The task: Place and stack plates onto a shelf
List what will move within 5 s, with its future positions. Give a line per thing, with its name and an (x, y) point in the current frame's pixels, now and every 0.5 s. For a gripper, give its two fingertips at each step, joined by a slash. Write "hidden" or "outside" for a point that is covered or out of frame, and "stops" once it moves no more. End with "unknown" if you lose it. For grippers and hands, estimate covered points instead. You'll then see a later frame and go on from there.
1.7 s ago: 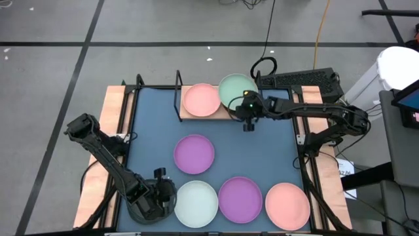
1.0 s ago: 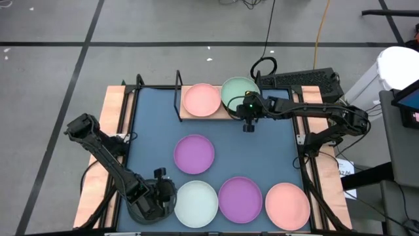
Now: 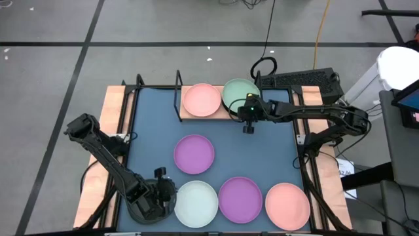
black plate: (149, 201) (149, 201) (149, 201) (149, 201) (149, 201) (149, 201) (149, 201) (149, 200) (158, 189) (155, 183) (168, 163)
robot's left gripper: (177, 190)/(178, 192) (178, 191)/(178, 193) (178, 191)/(178, 193) (176, 196)/(176, 198) (169, 212)/(168, 217) (166, 215)/(162, 228) (161, 220)/(158, 233) (159, 215)/(158, 224) (156, 211)/(156, 211) (152, 204)/(152, 204) (157, 194)/(157, 194)
robot's right gripper: (238, 112)/(238, 112) (238, 113)/(238, 112) (236, 115)/(237, 110) (236, 134)/(236, 129) (239, 164)/(239, 158) (242, 173)/(241, 167) stops

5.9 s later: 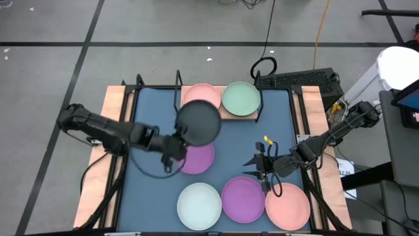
black plate: (198, 123) (205, 108) (211, 94) (207, 93) (204, 94) (202, 94) (202, 97) stops
robot's left gripper: (190, 144)/(190, 144) (202, 120)/(202, 121) (208, 115)/(208, 115) (207, 111)/(207, 111) (206, 111)/(206, 111) (205, 110)/(205, 111) (204, 109)/(204, 111) (204, 109)/(205, 112) (207, 117)/(208, 122) (211, 146)/(211, 151) (207, 170)/(206, 176)
robot's right gripper: (243, 172)/(242, 166) (243, 172)/(242, 166) (243, 172)/(243, 166) (244, 171)/(243, 166) (244, 171)/(243, 166) (244, 171)/(243, 166) (244, 171)/(243, 166) (244, 171)/(243, 166) (244, 173)/(244, 167) (246, 185)/(245, 180) (246, 213)/(245, 207)

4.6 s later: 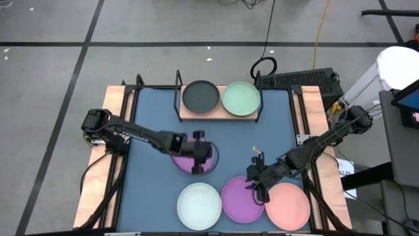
purple plate: (243, 199) (243, 199) (244, 198) (245, 197) (246, 196) (246, 195) (243, 174) (239, 148) (233, 123) (230, 103) (236, 94)
robot's left gripper: (211, 152)/(211, 158) (207, 172)/(206, 178) (206, 175)/(205, 181) (206, 175)/(205, 181) (201, 174)/(200, 180) (200, 174)/(199, 180) (199, 176)/(199, 182) (199, 176)/(198, 182) (200, 176)/(199, 182) (198, 166)/(197, 172) (202, 161)/(201, 166)
robot's right gripper: (245, 188)/(244, 183) (246, 219)/(245, 213) (250, 227)/(249, 222) (253, 222)/(252, 218) (252, 220)/(252, 219) (250, 217)/(250, 217) (248, 196)/(248, 196) (241, 170)/(241, 170) (232, 142)/(232, 142) (231, 120)/(231, 120) (234, 112)/(234, 112)

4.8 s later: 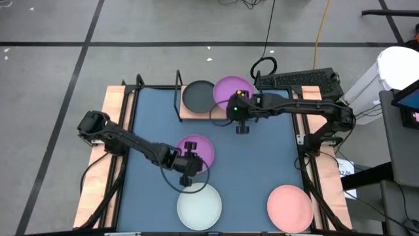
robot's left gripper: (200, 161)/(199, 167) (204, 161)/(204, 167) (204, 161)/(204, 167) (204, 161)/(204, 167) (204, 161)/(204, 167) (204, 161)/(204, 167) (204, 161)/(204, 167) (196, 167)/(196, 173) (191, 178)/(191, 184) stops
robot's right gripper: (233, 113)/(233, 113) (236, 111)/(236, 111) (238, 111)/(238, 111) (238, 111)/(238, 111) (236, 112)/(237, 110) (240, 126)/(241, 123) (248, 162)/(249, 159) (257, 184)/(258, 181) (263, 189)/(264, 185) (278, 186)/(279, 183) (278, 187)/(279, 184)

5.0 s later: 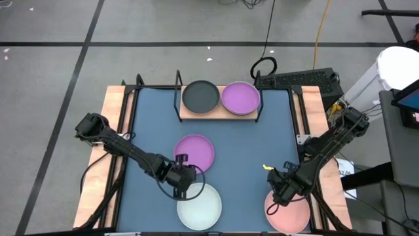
white plate: (199, 206) (199, 206) (199, 206) (198, 208) (197, 209) (197, 205) (202, 179) (212, 133) (208, 101) (203, 88) (201, 87)
robot's left gripper: (192, 176)/(192, 182) (201, 186)/(200, 192) (189, 188)/(190, 194) (184, 182)/(187, 189) (184, 187)/(187, 193) (189, 189)/(189, 189) (195, 163)/(195, 163) (200, 114)/(200, 114) (193, 81)/(193, 81) (186, 76)/(186, 77) (184, 75)/(185, 75)
robot's right gripper: (278, 187)/(279, 184) (274, 191)/(274, 190) (272, 192)/(272, 191) (271, 193)/(271, 192) (271, 193)/(271, 193) (271, 193)/(271, 192) (271, 193)/(271, 192) (270, 193)/(271, 192) (269, 192)/(269, 191) stops

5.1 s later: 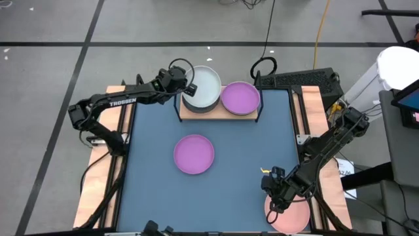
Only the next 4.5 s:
white plate: (201, 87) (202, 90) (202, 96) stops
pink plate: (287, 210) (287, 210) (287, 210) (287, 210) (287, 210) (287, 210) (287, 210) (279, 202) (266, 190) (253, 178)
robot's left gripper: (185, 76)/(186, 76) (187, 79)/(188, 80) (186, 79)/(190, 81) (199, 96)/(202, 100) (206, 128)/(209, 134) (205, 151)/(205, 157) (205, 154)/(205, 160) (205, 154)/(205, 160) (210, 154)/(211, 161) (220, 149)/(221, 156)
robot's right gripper: (267, 194)/(267, 194) (266, 195)/(266, 194) (266, 195)/(266, 194) (266, 195)/(266, 194) (265, 195)/(266, 194) (264, 195)/(264, 195) (274, 188)/(274, 185) (281, 188)/(281, 183) (281, 186)/(281, 185) (267, 167)/(267, 167)

